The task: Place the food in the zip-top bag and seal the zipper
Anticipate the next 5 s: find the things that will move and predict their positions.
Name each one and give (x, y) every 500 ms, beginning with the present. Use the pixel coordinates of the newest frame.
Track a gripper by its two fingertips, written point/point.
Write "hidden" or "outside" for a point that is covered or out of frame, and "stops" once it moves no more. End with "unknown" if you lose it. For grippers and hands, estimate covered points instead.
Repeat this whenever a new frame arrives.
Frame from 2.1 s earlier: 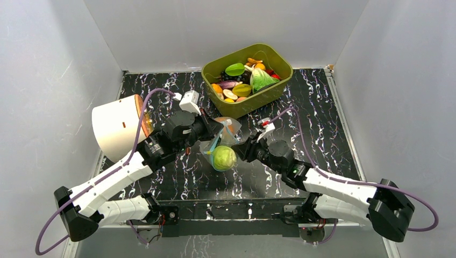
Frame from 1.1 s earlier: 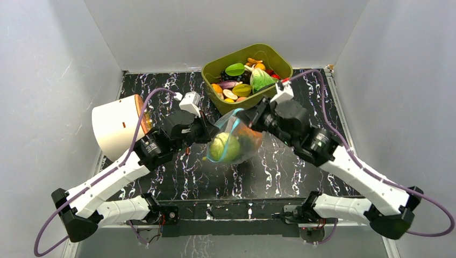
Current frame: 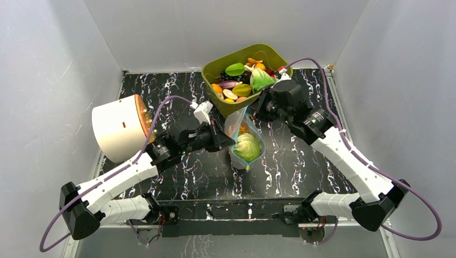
clear zip-top bag with blue zipper: (244, 139) (243, 143) (244, 150) (243, 149) (243, 147) (244, 145) (244, 145) (242, 146) stops
round green cabbage: (247, 147) (256, 139) (256, 148) (257, 147) (257, 145) (257, 143) (257, 143) (257, 149) (255, 151) stops
small orange toy pineapple: (243, 133) (228, 148) (228, 155) (229, 153) (229, 150) (229, 148) (229, 148) (228, 146) stops
robot's left gripper: (235, 142)/(235, 142) (239, 136)/(239, 136) (237, 145)/(238, 144) (237, 132)/(247, 135) (239, 138)/(253, 141) (244, 136)/(249, 137) (248, 136)/(248, 136) (245, 132)/(245, 132) stops
robot's right gripper: (246, 110)/(246, 110) (255, 109)/(255, 109) (256, 119)/(256, 119) (254, 116)/(254, 116) (253, 115)/(253, 115) (252, 114)/(252, 114) (252, 116)/(253, 116) (259, 125)/(269, 128) (273, 148)/(278, 151) (266, 157)/(270, 159) (266, 159)/(268, 162)

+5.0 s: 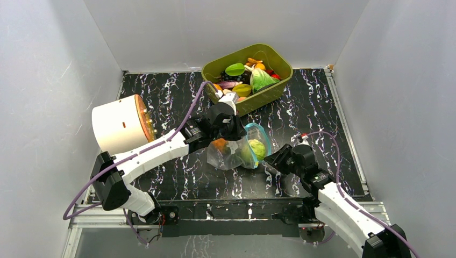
clear zip-top bag with blue zipper: (239, 148) (239, 147) (247, 141) (253, 137) (250, 140) (244, 141) (244, 143) (243, 144) (242, 143) (246, 138) (261, 148)
round green cabbage: (254, 151) (252, 149) (251, 140) (251, 134) (248, 138) (237, 141) (237, 143) (236, 144) (234, 143) (243, 146) (256, 157)
small orange toy pineapple: (224, 146) (225, 147) (237, 146) (251, 144) (249, 146) (248, 140) (248, 141) (247, 142) (242, 143) (242, 140) (272, 152)
robot's left gripper: (246, 132)/(246, 132) (245, 134)/(245, 134) (239, 131)/(239, 131) (243, 134)/(243, 134) (233, 136)/(236, 136) (217, 123)/(229, 123) (212, 131)/(224, 132) (219, 139)/(222, 139) (238, 125)/(238, 125) (238, 118)/(242, 118) (218, 124)/(229, 123)
robot's right gripper: (266, 159)/(269, 161) (265, 155)/(265, 155) (269, 124)/(269, 124) (270, 125)/(270, 125) (266, 131)/(266, 131) (262, 131)/(262, 131) (261, 132)/(261, 132) (261, 132)/(261, 132) (266, 133)/(266, 133) (263, 127)/(263, 127) (263, 131)/(263, 131)

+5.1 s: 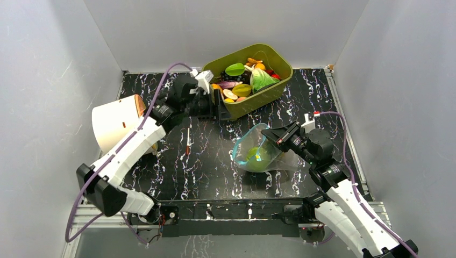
clear zip-top bag with blue zipper: (262, 150) (261, 148) (252, 142) (256, 146) (252, 143) (245, 140) (240, 142) (240, 143) (240, 143) (243, 145) (247, 144)
round green cabbage: (258, 158) (255, 156) (247, 151) (254, 156) (248, 152) (237, 144) (232, 145) (232, 145) (234, 150) (245, 157) (249, 155)
small orange toy pineapple: (275, 153) (274, 153) (254, 137) (261, 143) (254, 138) (244, 141) (239, 138) (240, 138) (238, 138) (237, 139) (240, 137)
robot's left gripper: (221, 117)/(231, 117) (221, 144)/(229, 142) (223, 146)/(231, 142) (229, 151)/(235, 146) (234, 151)/(234, 151) (233, 116)/(233, 116) (227, 126)/(227, 126) (231, 124)/(238, 124) (210, 132)/(222, 131) (216, 154)/(225, 153) (236, 151)/(246, 155)
robot's right gripper: (263, 131)/(263, 131) (263, 128)/(263, 128) (264, 125)/(264, 125) (263, 125)/(263, 125) (262, 125)/(262, 125) (263, 138)/(263, 138) (259, 147)/(260, 147) (257, 143)/(257, 143) (257, 132)/(257, 132) (257, 128)/(257, 128) (256, 125)/(256, 125)

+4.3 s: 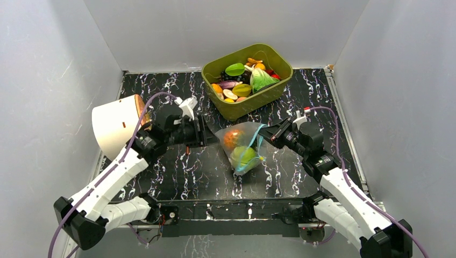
clear zip-top bag with blue zipper: (242, 145) (245, 145) (249, 144) (251, 143) (250, 142) (229, 155) (230, 154) (225, 148) stops
round green cabbage: (244, 158) (248, 156) (252, 154) (253, 152) (250, 150) (226, 160) (223, 158) (216, 151) (217, 156) stops
small orange toy pineapple: (236, 140) (239, 138) (243, 136) (243, 135) (244, 133) (219, 154) (228, 149) (225, 142) stops
robot's left gripper: (211, 142)/(219, 141) (227, 158)/(236, 159) (241, 147)/(251, 152) (239, 154)/(251, 159) (239, 153)/(239, 153) (228, 136)/(228, 136) (222, 135)/(222, 135) (214, 126)/(214, 126) (216, 129)/(216, 129) stops
robot's right gripper: (257, 130)/(257, 130) (257, 127)/(257, 127) (256, 124)/(256, 124) (256, 123)/(256, 123) (257, 125)/(257, 125) (259, 135)/(261, 135) (253, 111)/(262, 111) (249, 84)/(261, 82) (248, 73)/(258, 71) (253, 76)/(266, 71) (258, 74)/(259, 73)

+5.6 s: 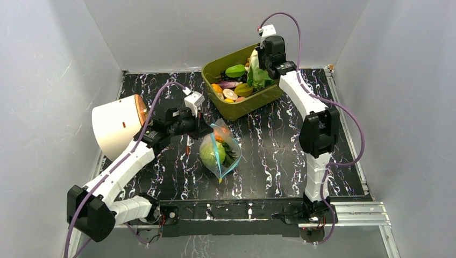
clear zip-top bag with blue zipper: (220, 150) (219, 149) (218, 149) (217, 148) (217, 148) (217, 148) (217, 148) (214, 145) (214, 145) (214, 145) (217, 139)
round green cabbage: (212, 153) (212, 152) (211, 152) (210, 151) (210, 151) (210, 151) (210, 152) (208, 148) (208, 148) (208, 148) (210, 141)
small orange toy pineapple: (224, 142) (224, 140) (223, 139) (222, 138) (222, 138) (222, 138) (222, 138) (220, 136) (220, 136) (221, 136) (221, 131)
green starfruit: (235, 71) (235, 71) (235, 71) (235, 72) (234, 72) (233, 72) (231, 72) (230, 65) (230, 79) (242, 95) (244, 112)
robot's left gripper: (213, 130)/(213, 130) (212, 129)/(212, 129) (211, 128)/(211, 128) (210, 128)/(210, 128) (210, 128)/(210, 128) (210, 129)/(210, 129) (209, 128)/(209, 128) (206, 126)/(206, 126) (206, 126)/(206, 126) (208, 125)/(208, 125) (211, 115)/(211, 115)
robot's right gripper: (262, 57)/(263, 57) (262, 63)/(264, 63) (244, 67)/(255, 62) (234, 72)/(243, 59) (232, 75)/(241, 60) (233, 73)/(237, 64) (234, 75)/(237, 68) (235, 64)/(239, 58) (234, 89)/(240, 84) (248, 104)/(254, 100) (245, 125)/(250, 121)

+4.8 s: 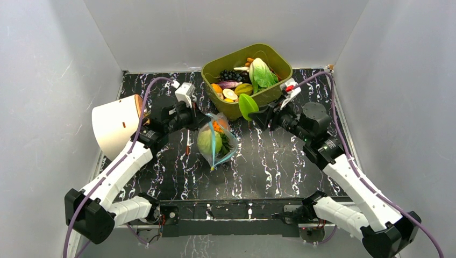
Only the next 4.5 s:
clear zip-top bag with blue zipper: (217, 140) (218, 138) (218, 137) (220, 138) (223, 139) (226, 139) (228, 137) (227, 138) (223, 141) (221, 146)
round green cabbage: (209, 142) (211, 139) (213, 139) (215, 141) (217, 143) (220, 143) (221, 142) (221, 143) (217, 144) (214, 147)
green starfruit: (248, 106) (234, 126) (223, 141) (227, 140) (234, 141) (238, 147) (238, 146) (237, 147) (233, 151) (230, 156)
robot's left gripper: (210, 118)/(210, 118) (211, 116)/(211, 116) (214, 118)/(214, 118) (215, 121)/(215, 121) (218, 118)/(218, 118) (219, 119)/(219, 119) (219, 119)/(219, 119) (218, 120)/(218, 120) (217, 121)/(217, 121) (218, 124)/(218, 124)
robot's right gripper: (249, 113)/(255, 109) (239, 133)/(244, 129) (222, 150)/(228, 147) (229, 145)/(235, 143) (234, 145)/(240, 144) (232, 141)/(246, 141) (243, 140)/(252, 140) (243, 138)/(243, 138) (244, 139)/(244, 139) (239, 127)/(250, 124)

